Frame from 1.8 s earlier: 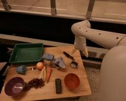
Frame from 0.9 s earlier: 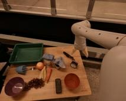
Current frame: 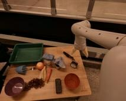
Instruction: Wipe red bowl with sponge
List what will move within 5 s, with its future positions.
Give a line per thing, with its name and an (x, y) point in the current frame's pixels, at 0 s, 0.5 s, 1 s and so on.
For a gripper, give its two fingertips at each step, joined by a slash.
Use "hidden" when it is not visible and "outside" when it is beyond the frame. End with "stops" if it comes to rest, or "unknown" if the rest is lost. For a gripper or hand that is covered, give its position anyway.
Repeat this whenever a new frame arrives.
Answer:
robot's right gripper: (74, 54)/(88, 57) (71, 51)/(85, 53) (59, 49)/(73, 47) (53, 52)/(66, 47) (50, 54)/(63, 48) (44, 57)/(56, 51) (42, 59)/(53, 51) (42, 57)/(53, 49) (42, 58)/(52, 51) (41, 58)/(50, 50) (44, 57)/(53, 49)

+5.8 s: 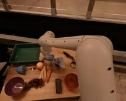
blue sponge: (49, 57) (49, 58) (49, 58) (51, 57) (56, 56) (63, 58) (67, 64) (73, 68) (74, 70) (75, 73) (76, 75)
robot's right gripper: (42, 59)/(52, 52) (45, 59)/(49, 55) (46, 57)/(47, 57) (46, 52)/(47, 52) (50, 51)/(51, 51) (60, 55)/(61, 54) (64, 60)/(65, 60) (71, 65)/(71, 64) (71, 65)/(72, 64) (73, 67)/(74, 67) (73, 71)/(74, 71)

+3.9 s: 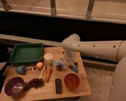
blue sponge: (74, 69) (75, 72) (76, 75) (76, 77) (77, 79) (76, 81) (75, 81) (75, 82) (78, 80) (76, 77) (75, 76)
robot's right gripper: (71, 65)/(71, 64) (72, 66)/(73, 66) (73, 70)/(74, 70) (73, 73)/(74, 73) (73, 75)/(73, 75) (74, 75)/(75, 74) (70, 74)/(71, 74) (71, 78)/(72, 77) (74, 76)/(75, 76) (71, 73)/(72, 73) (68, 79)/(69, 79)

